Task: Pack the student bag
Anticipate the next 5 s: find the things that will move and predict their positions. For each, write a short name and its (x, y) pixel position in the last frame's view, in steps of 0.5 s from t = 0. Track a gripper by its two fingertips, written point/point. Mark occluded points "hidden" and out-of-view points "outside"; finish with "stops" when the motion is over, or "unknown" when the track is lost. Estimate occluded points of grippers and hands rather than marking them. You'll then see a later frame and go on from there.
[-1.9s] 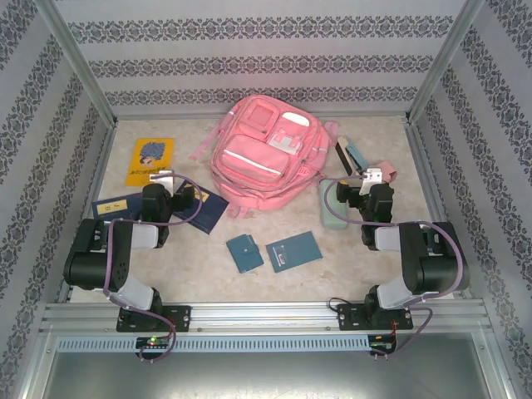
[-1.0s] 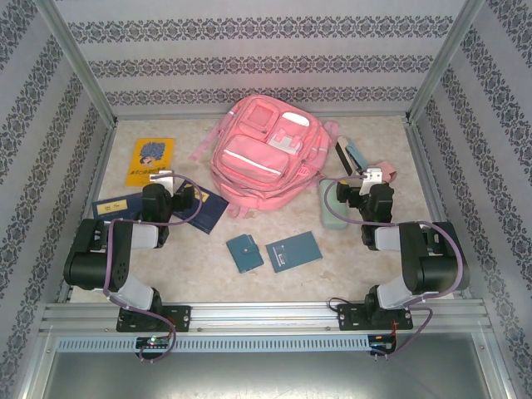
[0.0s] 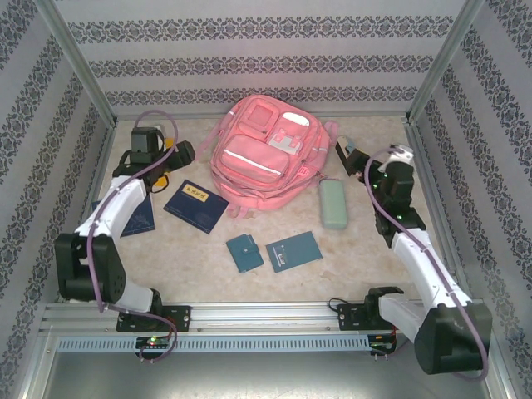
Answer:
pink backpack: (268, 153) (268, 153) (267, 153) (264, 154) (256, 156) (255, 158) (253, 159) (253, 160) (252, 156) stops
yellow picture book: (150, 162) (150, 162) (150, 162) (149, 162) (147, 161) (143, 161) (140, 160) stops
navy book with yellow label: (196, 206) (196, 206) (196, 206) (190, 207) (177, 206) (173, 204) (169, 203) (166, 201) stops
navy book with yellow label: (123, 216) (123, 216) (123, 216) (120, 217) (110, 220) (107, 221) stops
mint green case: (333, 204) (333, 204) (336, 202) (345, 195) (349, 191) stops
robot's left gripper: (166, 160)/(188, 151) (199, 179)/(216, 172) (229, 196)/(242, 191) (216, 191)/(217, 191) (205, 189)/(205, 189) (203, 189)/(203, 189) (191, 173)/(197, 172) (198, 184)/(214, 182) (250, 211)/(261, 212) (257, 209)/(267, 209) (229, 200)/(239, 199)
robot's right gripper: (357, 151)/(384, 163) (293, 184)/(321, 187) (295, 192)/(321, 197) (309, 187)/(335, 193) (298, 169)/(315, 173) (308, 171)/(308, 171) (296, 193)/(297, 193) (293, 194)/(300, 197) (294, 186)/(297, 187) (291, 190)/(300, 192) (276, 208)/(285, 206)

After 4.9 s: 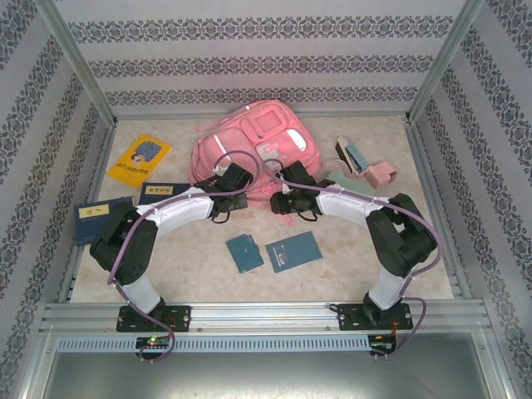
robot's left gripper: (229, 199)/(239, 198) (229, 201)/(238, 199) (230, 202)/(239, 201) (231, 202)/(240, 201) (230, 203)/(239, 202) (241, 208)/(250, 207) (256, 207)/(265, 207) (261, 206)/(268, 206) (266, 204)/(266, 204) (263, 206)/(264, 206) (247, 204)/(247, 204)
robot's right gripper: (275, 205)/(284, 204) (276, 204)/(286, 202) (277, 203)/(286, 200) (277, 204)/(277, 203) (260, 205)/(266, 204) (284, 191)/(293, 193) (286, 191)/(296, 194) (288, 194)/(297, 196) (286, 195)/(298, 198) (280, 187)/(291, 194) (288, 186)/(289, 186)

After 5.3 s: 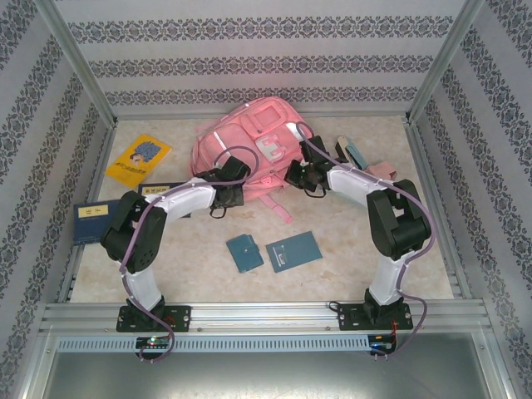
pink backpack: (252, 150) (263, 152) (269, 160) (273, 159) (279, 155) (266, 154) (253, 162) (249, 166) (247, 164) (256, 162) (262, 160)
robot's left gripper: (228, 199)/(229, 199) (237, 202)/(238, 202) (262, 215)/(262, 215) (262, 216)/(262, 216) (234, 204)/(234, 204) (216, 195)/(216, 195) (242, 215)/(242, 215) (275, 220)/(275, 220) (273, 221)/(274, 221) (231, 212)/(231, 212) (214, 195)/(215, 195)
robot's right gripper: (290, 178)/(291, 179) (307, 165)/(316, 169) (302, 178)/(313, 186) (283, 196)/(284, 197) (295, 188)/(295, 188) (297, 182)/(297, 182) (297, 155)/(302, 158) (309, 177)/(321, 185) (296, 204)/(296, 205) (310, 196)/(311, 197) (311, 191)/(312, 192)

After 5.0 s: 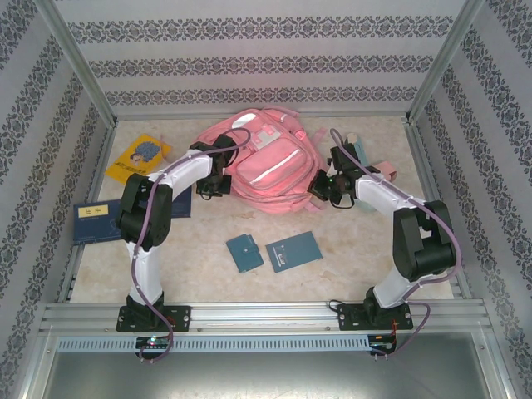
pink backpack: (262, 160) (256, 161) (251, 163) (248, 162) (248, 162) (251, 162) stops
navy book with yellow label: (164, 200) (164, 200) (164, 200) (164, 201) (166, 204) (176, 219) (187, 239) (186, 240) (188, 239) (207, 234) (211, 233)
robot's left gripper: (214, 195)/(215, 195) (225, 209)/(226, 209) (219, 202)/(241, 204) (180, 198)/(204, 194) (177, 204)/(186, 200) (199, 219)/(203, 217) (194, 235)/(202, 231) (163, 228)/(169, 224) (162, 233)/(167, 229) (190, 251)/(196, 246) (189, 246)/(197, 241)
robot's right gripper: (311, 191)/(312, 192) (312, 178)/(313, 178) (313, 170)/(326, 176) (283, 183)/(308, 189) (255, 189)/(281, 190) (248, 192)/(274, 192) (232, 200)/(252, 198) (217, 228)/(218, 228) (210, 247)/(210, 247) (229, 216)/(232, 215) (232, 220)/(242, 220)

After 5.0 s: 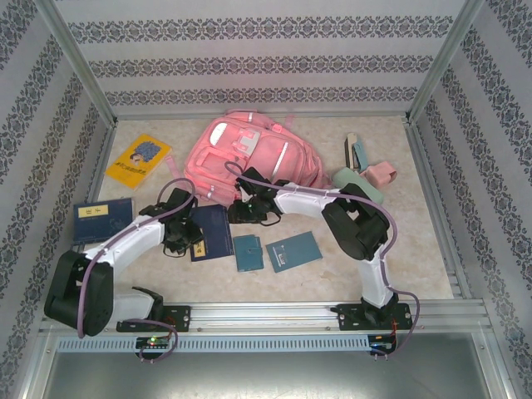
navy book with yellow label: (211, 233) (210, 234) (212, 229) (204, 224) (207, 224) (254, 185) (319, 181) (337, 186) (328, 187) (304, 169) (281, 152)
robot's left gripper: (189, 246)/(197, 241) (188, 248)/(194, 245) (194, 247)/(196, 246) (195, 247)/(197, 245) (190, 249)/(197, 245) (201, 208)/(214, 204) (261, 181)/(273, 184) (276, 181)/(283, 185) (276, 170)/(277, 170) (263, 153)/(263, 153) (254, 141)/(255, 141)
robot's right gripper: (232, 220)/(242, 220) (225, 227)/(235, 227) (222, 226)/(231, 227) (208, 218)/(213, 220) (215, 223)/(217, 224) (260, 190)/(262, 191) (330, 185)/(332, 186) (343, 196)/(345, 197) (333, 195)/(335, 196) (318, 177)/(319, 179) (282, 158)/(283, 160)

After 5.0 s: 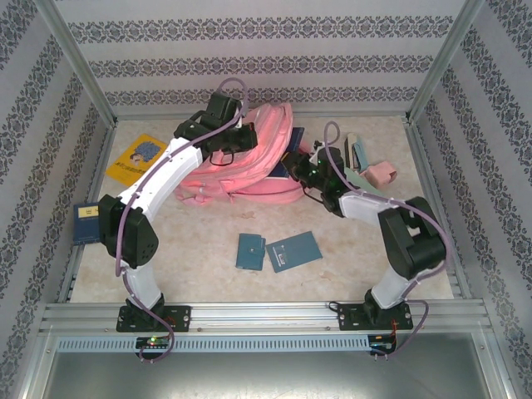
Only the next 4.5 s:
pink backpack: (246, 159) (248, 158) (247, 157) (246, 159) (244, 161) (243, 163) (239, 162) (236, 162) stops
navy book with yellow label: (103, 221) (103, 221) (103, 221) (103, 221) (103, 221) (103, 221) (106, 221) (109, 221) (111, 221) (165, 233)
robot's left gripper: (254, 141)/(254, 141) (259, 137)/(259, 137) (257, 133)/(258, 133) (258, 136)/(258, 136) (258, 147)/(258, 147) (239, 159)/(258, 154) (143, 186)/(166, 168) (111, 220)/(127, 198) (128, 228)/(141, 207) (184, 228)/(200, 209)
robot's right gripper: (282, 158)/(283, 160) (253, 151)/(254, 153) (238, 156)/(239, 158) (246, 155)/(254, 167) (278, 159)/(289, 173) (292, 158)/(310, 171) (267, 165)/(289, 173) (258, 167)/(280, 174) (258, 167)/(281, 174) (248, 173)/(270, 179)

